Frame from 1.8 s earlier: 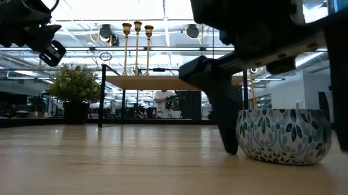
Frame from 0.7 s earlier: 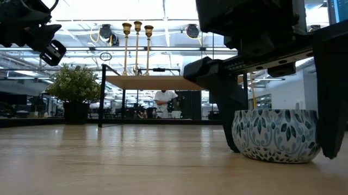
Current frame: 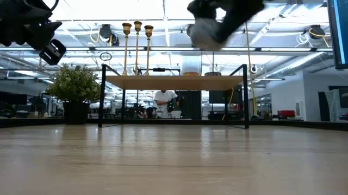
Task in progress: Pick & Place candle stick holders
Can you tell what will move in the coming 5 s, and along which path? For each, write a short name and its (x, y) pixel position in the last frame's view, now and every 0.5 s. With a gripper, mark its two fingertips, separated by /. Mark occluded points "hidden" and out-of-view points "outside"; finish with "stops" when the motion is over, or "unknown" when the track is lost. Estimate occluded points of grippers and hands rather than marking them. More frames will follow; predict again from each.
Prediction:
blue floral patterned candle tin: (208, 34) (201, 44) (206, 60) (207, 68) (207, 68) (205, 71) (206, 72) stops
robot's left gripper: (58, 25)/(50, 17) (58, 23)/(50, 15) (60, 24)/(52, 16) (60, 24)/(53, 16) (60, 24)/(53, 16) (60, 24)/(52, 16) (60, 24)/(52, 16) (60, 24)/(53, 16) (60, 24)/(53, 16) (61, 17)/(53, 9) (61, 18)/(54, 8)
robot's right gripper: (218, 42)/(196, 48) (195, 46)/(195, 48) (204, 63)/(204, 66) (206, 72)/(205, 75) (205, 73)/(205, 75) (204, 74)/(204, 77) (204, 76)/(204, 79) (205, 77)/(205, 79) (203, 75)/(203, 76) (204, 55)/(203, 56) (236, 5)/(235, 17)

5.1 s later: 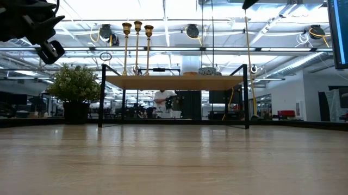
robot's left gripper: (61, 18)/(54, 8) outside (47, 6)/outside (68, 27)/(61, 22) (69, 34)/(63, 31) (70, 41)/(63, 37) stops
robot's right gripper: outside/(242, 12) (255, 4)/(255, 5) outside (283, 6)/(282, 7) (276, 28)/(275, 28) (278, 31)/(278, 31) (275, 47)/(275, 48) stops

